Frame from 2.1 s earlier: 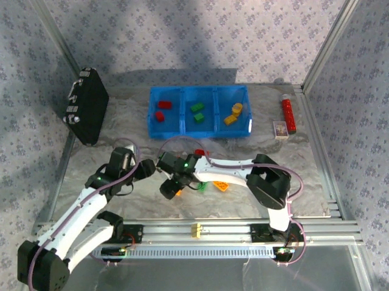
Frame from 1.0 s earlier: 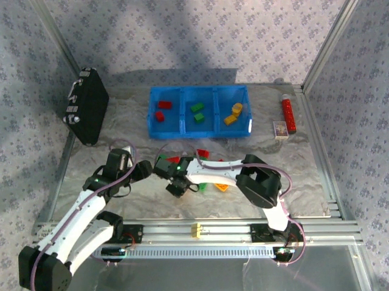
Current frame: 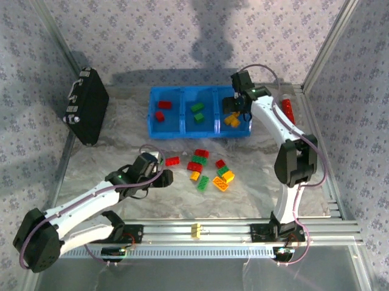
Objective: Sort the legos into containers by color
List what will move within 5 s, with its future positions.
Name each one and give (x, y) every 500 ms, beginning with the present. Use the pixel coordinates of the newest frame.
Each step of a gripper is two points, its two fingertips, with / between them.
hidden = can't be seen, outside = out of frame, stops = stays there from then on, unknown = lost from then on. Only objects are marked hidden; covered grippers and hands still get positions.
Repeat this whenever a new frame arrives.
small yellow brick: (194, 176) (194, 176) hidden hidden hidden hidden hidden (230, 107) hidden (225, 108) (225, 108)
robot's left gripper: (158, 177)/(170, 176) (176, 169)/(190, 171) (188, 172)/(198, 175) (189, 174)/(198, 177) (189, 176)/(197, 178) (198, 158)/(204, 161) (221, 110)/(234, 117) (212, 113)/(228, 125) (171, 148)/(189, 159) (161, 162)/(180, 168) (157, 163)/(176, 167)
robot's right gripper: (228, 109)/(248, 107) (227, 121)/(247, 119) (230, 139)/(249, 136) (231, 142)/(250, 141) (232, 143)/(251, 142) (240, 143)/(258, 143) (247, 146)/(264, 148) (245, 150)/(263, 151) (229, 164)/(246, 161) (222, 176)/(236, 171) (223, 176)/(234, 173)

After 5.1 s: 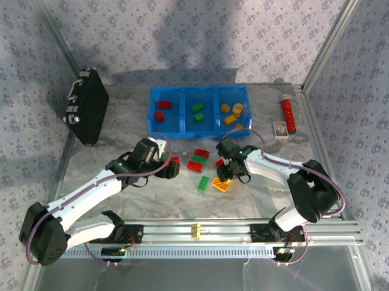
yellow brick: (227, 177) hidden hidden hidden (226, 115) stops
long green brick: (203, 183) (203, 183) (203, 183) (203, 183) (203, 183) hidden hidden hidden hidden hidden (203, 129)
square green brick: (199, 118) (199, 118) (199, 118) (199, 118) (199, 118) (199, 118) (199, 118) (199, 118) (199, 116) (201, 112) (202, 110)
robot's left gripper: (158, 162)/(177, 167) (157, 161)/(176, 165) (153, 162)/(172, 165) (160, 171)/(178, 176) (176, 171)/(194, 177) (194, 176)/(207, 183) (198, 185)/(207, 191) (195, 182)/(200, 185) (192, 126)/(199, 129) (172, 135)/(190, 142) (159, 153)/(178, 158)
robot's right gripper: (223, 176)/(234, 173) (226, 168)/(234, 165) (236, 132)/(245, 131) (228, 113)/(247, 112) (231, 132)/(250, 131) (236, 140)/(254, 140) (242, 142)/(260, 143) (243, 142)/(261, 143) (242, 143)/(259, 144) (242, 144)/(259, 144) (227, 160)/(242, 157)

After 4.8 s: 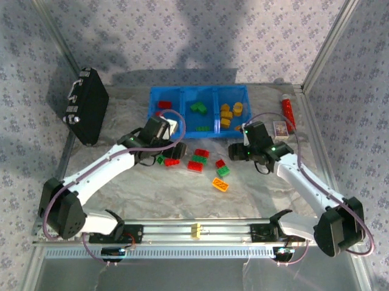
green brick: (223, 172) (223, 172) (223, 172) (224, 172) hidden (195, 110) (190, 107) stops
robot's left gripper: (163, 143)/(182, 149) (155, 160)/(173, 164) (150, 166)/(168, 168) (149, 166)/(167, 168) (148, 165)/(166, 167) (147, 167)/(165, 169) (147, 168)/(161, 167) (150, 165)/(162, 164) (153, 161)/(165, 161) (157, 158)/(167, 158) (159, 156)/(165, 157)
robot's right gripper: (233, 151)/(249, 149) (220, 169)/(234, 165) (216, 172)/(229, 167) (218, 170)/(227, 167) (213, 150)/(222, 147) (199, 116)/(216, 111) (207, 136)/(224, 130) (214, 144)/(231, 139) (217, 145)/(233, 141) stops

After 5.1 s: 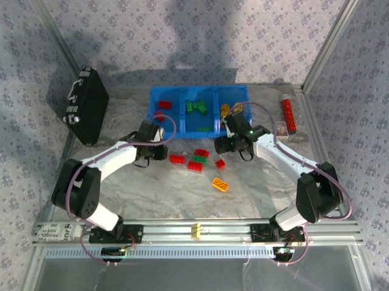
robot's left gripper: (159, 153)/(164, 154) (161, 140)/(167, 141) (175, 120)/(181, 121) (172, 125)/(188, 130) (161, 141)/(178, 145) (165, 155)/(181, 158) (170, 156)/(186, 159) (173, 159)/(183, 161) (169, 145)/(180, 148) (154, 105)/(172, 106) (148, 130)/(168, 131)
robot's right gripper: (220, 146)/(236, 143) (230, 143)/(247, 142) (235, 145)/(251, 144) (238, 147)/(255, 147) (224, 157)/(239, 154) (214, 158)/(228, 153) (217, 158)/(231, 152) (221, 158)/(235, 153) (223, 158)/(237, 154) (222, 158)/(237, 154) (216, 166)/(230, 160)

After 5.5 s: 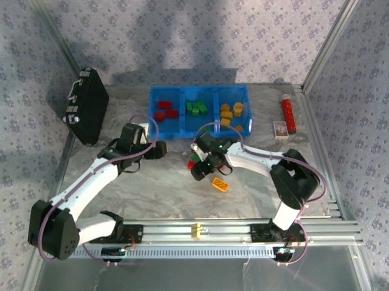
long red brick: (195, 167) (195, 167) (194, 170) hidden (176, 140) (163, 120) (165, 124) stops
robot's left gripper: (144, 148)/(163, 147) (142, 150)/(161, 149) (141, 150)/(160, 148) (140, 148)/(160, 146) (139, 156)/(158, 155) (142, 158)/(161, 158) (159, 163)/(178, 167) (183, 154)/(200, 163) (186, 154)/(202, 163) (184, 155)/(200, 163) (187, 157)/(196, 161)
robot's right gripper: (197, 175)/(210, 165) (191, 173)/(204, 164) (188, 175)/(199, 166) (193, 172)/(198, 168) (178, 146)/(182, 142) (167, 128)/(181, 120) (188, 133)/(204, 124) (216, 134)/(235, 129) (224, 141)/(243, 137) stops

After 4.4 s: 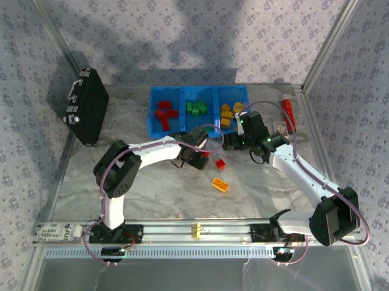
red brick: (202, 153) (202, 153) (203, 152) (203, 152) (203, 152) (203, 152) (203, 152) (202, 154) hidden hidden (170, 108)
robot's left gripper: (185, 154)/(201, 163) (186, 157)/(197, 162) (192, 142)/(201, 147) (183, 114)/(200, 121) (170, 133)/(188, 140) (159, 148)/(177, 154) (152, 156)/(170, 160) (150, 158)/(169, 162) (148, 156)/(167, 160) (149, 158)/(168, 162) (160, 161)/(178, 167)
robot's right gripper: (225, 140)/(244, 137) (225, 142)/(244, 138) (225, 142)/(243, 139) (224, 144)/(243, 141) (219, 153)/(237, 148) (203, 155)/(219, 147) (196, 155)/(210, 147) (197, 157)/(206, 151) (193, 156)/(198, 152) (163, 110)/(173, 104) (182, 130)/(197, 120)

